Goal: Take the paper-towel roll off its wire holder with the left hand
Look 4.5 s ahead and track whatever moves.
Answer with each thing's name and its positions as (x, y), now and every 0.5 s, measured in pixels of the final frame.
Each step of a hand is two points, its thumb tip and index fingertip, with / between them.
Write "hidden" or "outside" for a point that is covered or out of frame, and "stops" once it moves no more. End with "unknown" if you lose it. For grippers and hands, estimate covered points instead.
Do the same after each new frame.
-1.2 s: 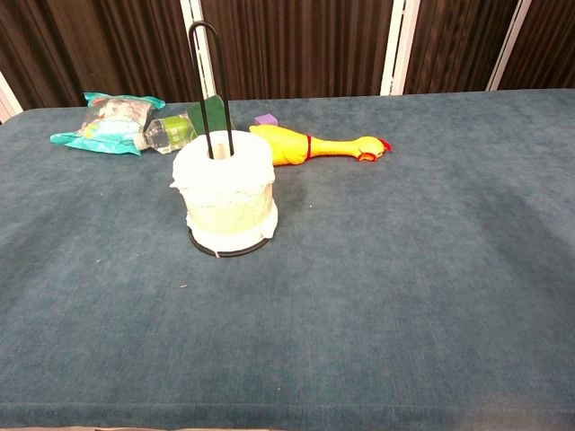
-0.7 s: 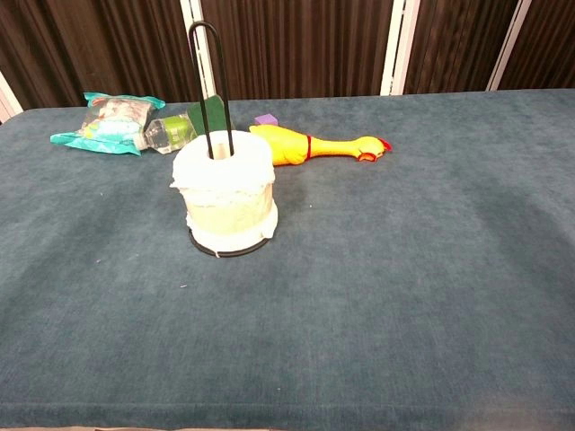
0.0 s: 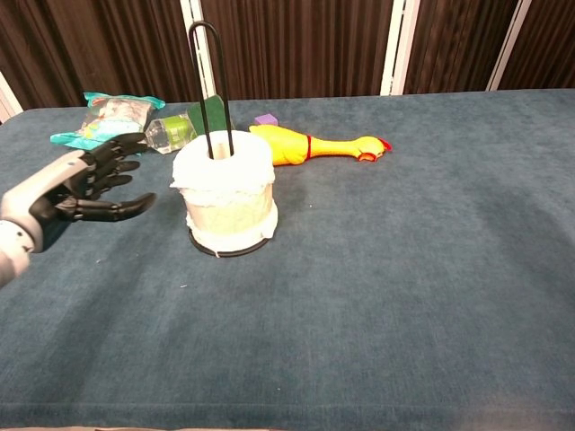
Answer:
white paper-towel roll: (226, 190) (226, 190) (234, 188) (234, 165) (220, 113) hidden (39, 28) (73, 164) (66, 188) (61, 193)
black wire holder: (221, 155) (221, 155) (229, 153) (233, 149) (230, 140) stops
left robot hand: (154, 196)/(145, 136) (198, 195)/(186, 138) (226, 186)/(210, 132) (229, 161)/(212, 112) (214, 107)/(191, 57) outside outside (66, 161)/(51, 103) (58, 168)/(44, 108) outside

